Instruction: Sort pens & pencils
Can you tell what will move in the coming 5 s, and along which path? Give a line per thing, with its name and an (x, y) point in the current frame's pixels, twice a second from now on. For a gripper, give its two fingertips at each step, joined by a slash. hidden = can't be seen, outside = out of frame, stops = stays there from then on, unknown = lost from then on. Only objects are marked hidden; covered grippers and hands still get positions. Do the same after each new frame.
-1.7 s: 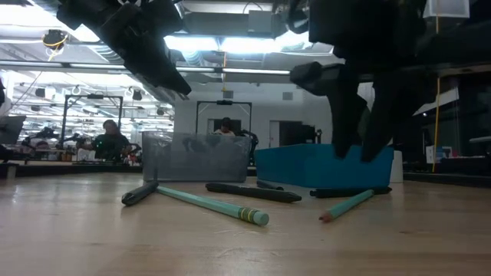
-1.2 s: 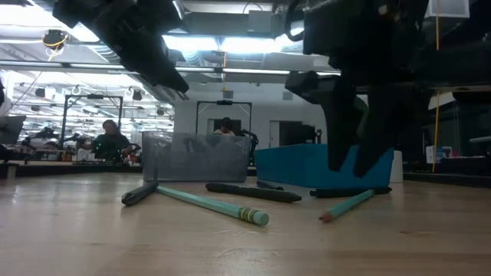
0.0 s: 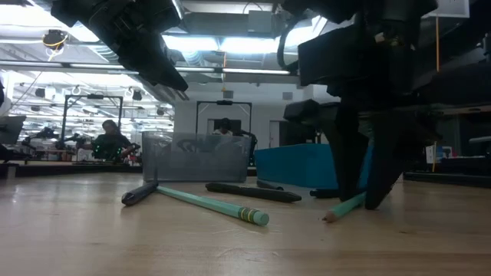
green pencil: (351, 204) (346, 203) (346, 201) (332, 168) (315, 125) (303, 86) (296, 56) (271, 179) (275, 181) stops
robot's left gripper: (185, 89)/(185, 88) (185, 89)/(185, 88) (185, 89)/(185, 88) (185, 89)/(185, 88) (182, 93)/(181, 92) (178, 97)/(177, 96) (178, 96)/(177, 96) (177, 97)/(177, 97) (176, 98)/(176, 98) (172, 102)/(172, 101) (171, 103)/(171, 103)
robot's right gripper: (365, 221)/(344, 215) (352, 217)/(346, 216) (351, 217)/(346, 216) (334, 173)/(329, 172) (316, 137)/(314, 137) (304, 90)/(302, 90) (306, 58)/(306, 58) (299, 72)/(299, 72) (285, 140)/(282, 140) (262, 151)/(257, 149) (262, 161)/(259, 159)

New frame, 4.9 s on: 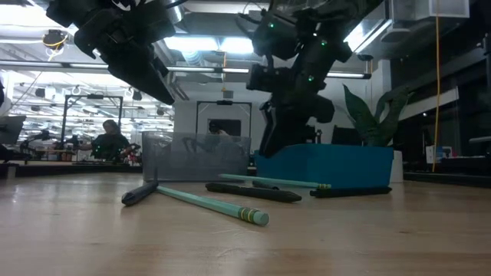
green pencil: (275, 181) (275, 182) (275, 183) (273, 184) (272, 185) (271, 185) (270, 184) (269, 182) (267, 178) (262, 144) (265, 116)
blue plastic bin: (324, 166) (324, 166) (325, 166) (321, 166) (314, 166) (313, 166) (310, 166) stops
robot's right gripper: (263, 161)/(259, 159) (262, 165)/(259, 163) (265, 186)/(262, 183) (268, 199)/(264, 196) (263, 194)/(259, 192) (263, 194)/(261, 193) (262, 194)/(261, 193) (262, 189)/(261, 188) (261, 186)/(260, 185) (251, 149)/(250, 149) (263, 112)/(262, 112)

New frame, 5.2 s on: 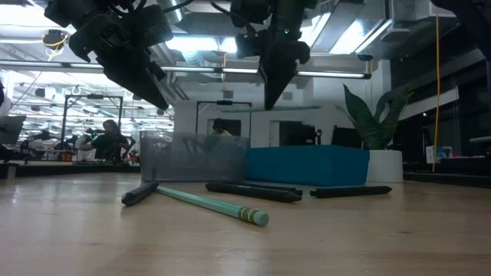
green pencil: (269, 109) (279, 117) (288, 125) hidden hidden hidden hidden hidden hidden hidden hidden
robot's left gripper: (165, 108)/(165, 108) (165, 108)/(165, 108) (165, 108)/(165, 108) (165, 109)/(164, 108) (165, 108)/(164, 108) (165, 109)/(164, 108) (165, 109)/(164, 108) (165, 109)/(164, 108) (168, 107)/(168, 107) (175, 100)/(175, 100) (174, 84)/(173, 83)
robot's right gripper: (269, 113)/(269, 113) (282, 121)/(282, 121) (284, 125)/(284, 125) (291, 158)/(291, 158) (280, 162)/(280, 162) (278, 160)/(278, 160) (279, 161)/(280, 161) (280, 161)/(281, 161) (289, 147)/(290, 148) (295, 70)/(294, 73) (324, 76)/(323, 80)

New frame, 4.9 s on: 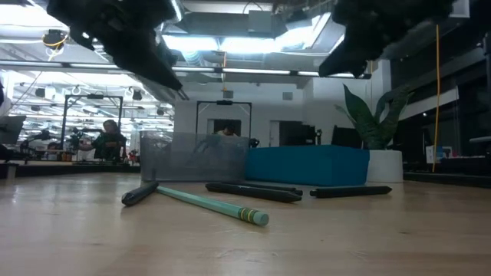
green pencil: (213, 205) (213, 205) (213, 205) (213, 205) (213, 205) (213, 205) (213, 205) (177, 210) (173, 211) (185, 210) (201, 205)
dark grey pen: (140, 193) (140, 193) (140, 193) (140, 193) (140, 193) (140, 193) (140, 193) (133, 194) (133, 194) (133, 194) (125, 194)
robot's left gripper: (178, 87)/(177, 87) (168, 75)/(166, 75) (195, 101)/(190, 101) (201, 106)/(189, 107) (203, 117)/(186, 120) (185, 131)/(163, 132) (186, 155)/(164, 159) (176, 197)/(151, 202) (171, 205)/(145, 209) (165, 207)/(149, 209) (163, 207)/(155, 209)
robot's right gripper: (321, 74)/(320, 78) (334, 55)/(331, 61) (344, 76)/(340, 83) (347, 81)/(343, 87) stops

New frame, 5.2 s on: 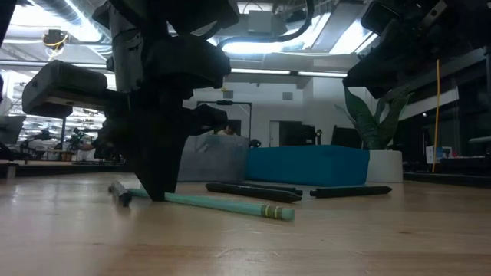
green pencil: (209, 202) (214, 202) (219, 201) (231, 162) (240, 130) (256, 101) (283, 75) (298, 40) (299, 20) stops
robot's left gripper: (165, 207)/(159, 208) (168, 204)/(162, 205) (176, 197)/(171, 197) (186, 158)/(183, 158) (200, 130)/(197, 130) (224, 104)/(223, 103) (250, 86)/(249, 85) (286, 52)/(285, 52) (294, 22)/(293, 22) (299, 23)/(298, 22) (300, 25)/(299, 25)
robot's right gripper: (348, 82)/(343, 89) (348, 82)/(343, 89) (348, 83)/(344, 89) (348, 83)/(344, 89) (354, 94)/(349, 99) (361, 112)/(357, 116) (366, 111)/(360, 115) (364, 98)/(358, 99) (352, 71)/(349, 73) (344, 44)/(342, 47) (332, 20)/(329, 27)

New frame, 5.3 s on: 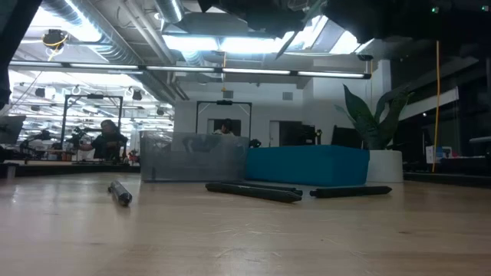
green pencil: (303, 21) (303, 23) (302, 26) (302, 29) (305, 37) (309, 46) (312, 54) (310, 73) (302, 103) (297, 126) (298, 140)
robot's left gripper: (301, 26)/(300, 26) (300, 28)/(299, 28) (299, 29)/(298, 29) (299, 34)/(297, 32) (269, 74)/(266, 72) (262, 53)/(258, 48) (238, 59)/(234, 56) (207, 63)/(203, 61) (200, 74)/(196, 72) (197, 78)/(193, 76) (196, 80)/(192, 78)
robot's right gripper: (327, 5)/(322, 14) (305, 7)/(303, 15) (304, 13)/(303, 14) (303, 15)/(303, 16) (302, 29)/(302, 29) (299, 46)/(299, 47) (304, 65)/(304, 65) (303, 70)/(303, 71) (292, 109)/(293, 110) (294, 133)/(294, 133) (298, 158)/(299, 158)

